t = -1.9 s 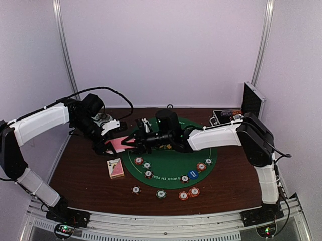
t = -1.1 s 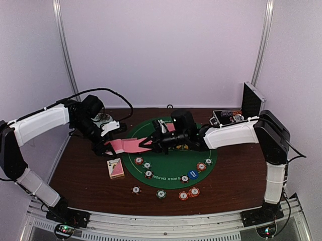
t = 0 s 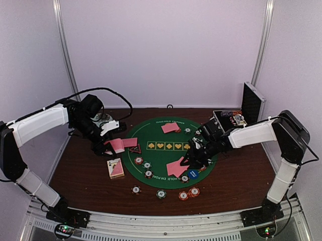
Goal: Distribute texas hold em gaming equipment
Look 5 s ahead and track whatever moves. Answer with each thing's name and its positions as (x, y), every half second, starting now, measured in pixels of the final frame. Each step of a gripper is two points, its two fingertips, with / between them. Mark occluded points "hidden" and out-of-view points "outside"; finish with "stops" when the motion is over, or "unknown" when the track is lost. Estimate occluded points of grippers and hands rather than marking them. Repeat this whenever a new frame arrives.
red-backed playing card: (177, 167) (176, 168) (175, 165) (172, 160) (167, 156) (157, 160) (143, 161) (127, 177) (116, 193) stops
robot's right gripper: (181, 164)/(185, 167) (184, 164)/(185, 165) (183, 163)/(183, 163) (179, 153)/(179, 153) (175, 151)/(175, 151) (160, 161)/(160, 161) (154, 157)/(154, 157) (121, 175)/(121, 175) (125, 176)/(134, 181) (129, 150)/(137, 158) (117, 144)/(124, 152)

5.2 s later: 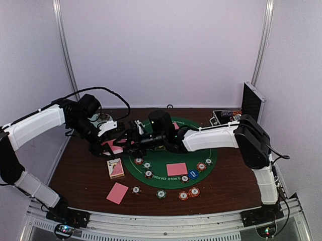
red-backed playing card: (112, 146) (112, 147) (117, 146) (125, 145) (130, 143) (133, 140) (133, 139) (130, 142) stops
robot's right gripper: (113, 144)/(121, 153) (108, 147)/(115, 155) (118, 146)/(123, 152) (125, 146)/(126, 147) (134, 140)/(135, 141) (138, 132)/(138, 132) (134, 135)/(135, 136) (137, 138)/(143, 142) (141, 133)/(149, 139) (124, 142)/(132, 150) (115, 141)/(122, 150)

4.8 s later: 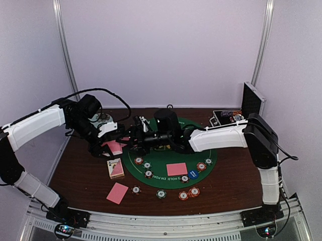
red-backed playing card: (112, 146) (112, 146) (113, 146) (117, 145) (126, 141) (143, 134) (166, 122) (171, 121) (169, 124) hidden (168, 126)
robot's right gripper: (116, 140)/(124, 149) (111, 144)/(118, 152) (109, 146)/(115, 153) (118, 144)/(122, 148) (128, 142)/(128, 143) (143, 134)/(143, 134) (169, 118)/(170, 119) (175, 117)/(176, 118) (177, 120)/(180, 122) (168, 116)/(177, 123) (135, 138)/(144, 146)

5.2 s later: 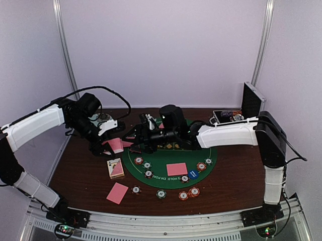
deck of red-backed cards: (113, 146) (113, 146) (113, 146) (113, 147) (114, 147) (114, 147) (113, 148) (112, 151) (109, 156) (110, 154) (113, 151)
red-backed playing card: (113, 145) (113, 145) (114, 145) (118, 145) (121, 145) (128, 144) (133, 143) (137, 143) (157, 151) (178, 160) (178, 167)
red-backed playing card: hidden hidden hidden hidden (115, 145) (119, 143) (132, 162) (147, 189) stops
red-backed black-suit playing card: hidden hidden hidden hidden hidden (114, 146) (113, 147) (112, 150) (109, 154) (110, 152) (113, 149)
robot's left gripper: (114, 146)/(114, 156) (114, 145)/(115, 156) (115, 146)/(115, 156) (114, 146)/(115, 157) (115, 146)/(115, 157) (115, 146)/(115, 157) (115, 146)/(115, 157) (113, 151)/(113, 163) (110, 155)/(110, 167) (111, 154)/(111, 166) (114, 150)/(115, 161)
robot's right gripper: (122, 139)/(131, 147) (112, 142)/(120, 150) (108, 146)/(116, 154) (118, 145)/(123, 151) (122, 145)/(125, 148) (130, 145)/(131, 146) (136, 142)/(137, 143) (136, 142)/(136, 142) (160, 151)/(160, 151) (179, 160)/(179, 160) (182, 163)/(188, 165)

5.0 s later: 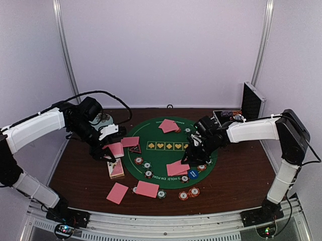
deck of red-backed cards: (113, 151) (115, 148) (116, 146) (116, 145) (117, 145) (117, 146) (116, 146) (116, 146) (113, 147) (110, 147) (107, 146)
red-backed black-suit playing card: (113, 149) (115, 146) (116, 144) (116, 144) (117, 144) (120, 144) (130, 143) (141, 141) (156, 135) (164, 132) hidden
red-backed playing card: hidden hidden hidden hidden hidden hidden hidden (116, 145) (113, 146) (110, 146) (107, 145)
robot's left gripper: (114, 150)/(115, 161) (116, 148)/(116, 159) (117, 146)/(118, 156) (118, 145)/(118, 155) (118, 145)/(119, 156) (118, 146)/(118, 156) (118, 146)/(118, 157) (117, 146)/(117, 157) (115, 146)/(116, 157) (109, 146)/(110, 157) (107, 145)/(108, 156)
robot's right gripper: (182, 163)/(188, 165) (179, 148)/(190, 151) (135, 139)/(146, 147) (118, 143)/(127, 151) (112, 145)/(121, 154) (121, 144)/(126, 151) (130, 143)/(133, 145) (142, 139)/(142, 139) (158, 125)/(158, 125) (160, 125)/(160, 125) (153, 138)/(153, 138)

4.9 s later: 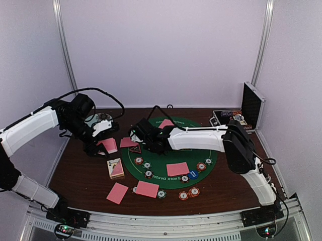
deck of red-backed cards: (107, 146) (107, 146) (107, 146) (108, 146) (109, 144) (110, 142) stops
red-backed playing card: (107, 145) (107, 145) (107, 145) (108, 144) (109, 143) (110, 141) (111, 140) (112, 140) (112, 140) (122, 139) (131, 138)
robot's left gripper: (107, 145)/(108, 157) (107, 145)/(108, 156) (107, 145)/(108, 156) (108, 146)/(109, 156) (110, 144)/(111, 155) (111, 142)/(112, 153) stops
robot's right gripper: (153, 135)/(153, 135) (153, 143)/(153, 139) (154, 156)/(159, 139) (154, 133)/(169, 118) (150, 123)/(167, 123) (127, 132)/(140, 142) (117, 136)/(128, 148) (109, 140)/(119, 151) (109, 142)/(117, 152) (120, 140)/(124, 144) (135, 137)/(135, 137)

